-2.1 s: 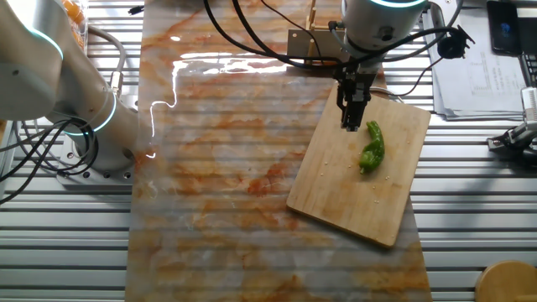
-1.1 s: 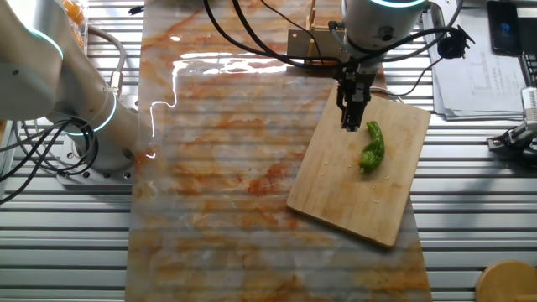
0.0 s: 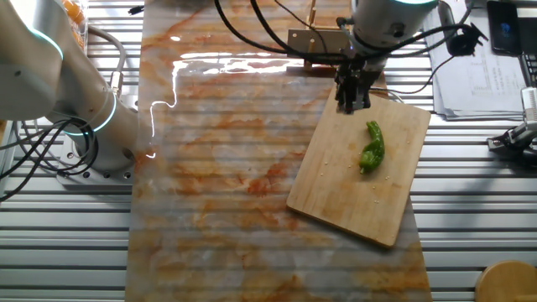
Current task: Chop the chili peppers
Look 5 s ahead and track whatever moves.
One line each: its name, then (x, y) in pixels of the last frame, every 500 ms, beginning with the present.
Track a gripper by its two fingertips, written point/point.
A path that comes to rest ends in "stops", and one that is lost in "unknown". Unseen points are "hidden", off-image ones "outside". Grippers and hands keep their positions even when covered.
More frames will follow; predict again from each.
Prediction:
gripper: (340, 95)/(342, 116) (341, 89)/(341, 90) (354, 71)/(354, 71) (354, 68)/(354, 68) (355, 68)/(355, 68) (353, 52)/(353, 52) (352, 28)/(352, 28) (352, 25)/(352, 25) (350, 21)/(350, 21) (349, 18)/(350, 20) (346, 21)/(348, 27)

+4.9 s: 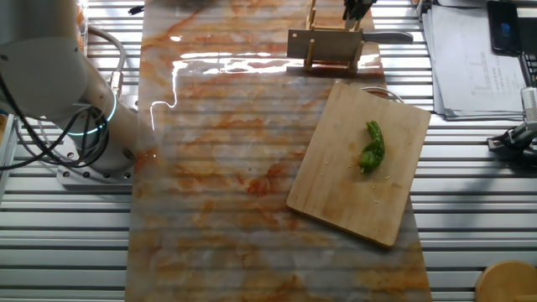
gripper: (346, 22)/(348, 27) (344, 26)/(345, 31) (342, 32)/(344, 36) (341, 35)/(342, 39) (339, 43)/(340, 47) (337, 49)/(339, 54) (336, 51)/(337, 55) stops

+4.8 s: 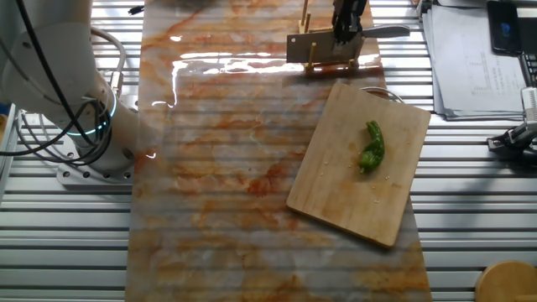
steel cleaver: (339, 44) (341, 40) (342, 29) (340, 20) (354, 28) (363, 39) (372, 50) (384, 74) (397, 102) (397, 107) (398, 112)
gripper: (336, 53)/(336, 53) (338, 48)/(338, 49) (340, 39)/(340, 39) (339, 28)/(339, 28) (355, 39)/(356, 39) (371, 54)/(371, 54) (370, 55)/(370, 56) (383, 91)/(383, 92) (394, 108)/(394, 109) (394, 117)/(394, 118) (394, 116)/(394, 117)

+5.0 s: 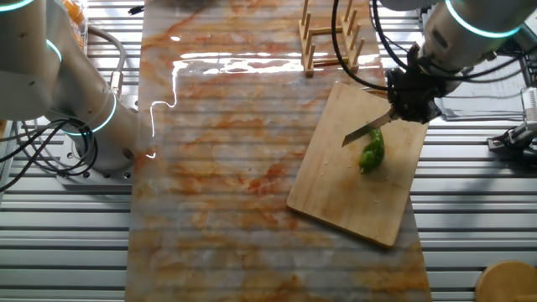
steel cleaver: (398, 112) (394, 113) (390, 115) (385, 116) (381, 118) (380, 124) (385, 126) (388, 128) (384, 128) (379, 128) (378, 129)
gripper: (394, 116)/(394, 117) (395, 117)/(396, 117) (388, 120)/(388, 120) (382, 121)/(382, 121) (378, 123)/(378, 123) (377, 129)/(377, 130) (379, 132)/(379, 132) (383, 134)/(383, 135) (375, 137)/(375, 137) (374, 135)/(375, 136) (373, 131)/(373, 132)

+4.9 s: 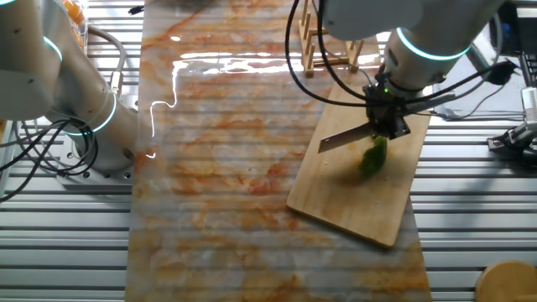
steel cleaver: (376, 128) (384, 133) (391, 138) (392, 142) (394, 140) (391, 144) (388, 144) (384, 143) (382, 145) (382, 148) (384, 152)
gripper: (372, 131)/(373, 131) (384, 136)/(384, 137) (389, 140)/(389, 141) (390, 145)/(390, 146) (391, 145)/(392, 145) (390, 143)/(390, 143) (381, 141)/(382, 142) (381, 140)/(382, 141) (381, 142)/(381, 142) (381, 145)/(381, 146) (380, 151)/(381, 152)

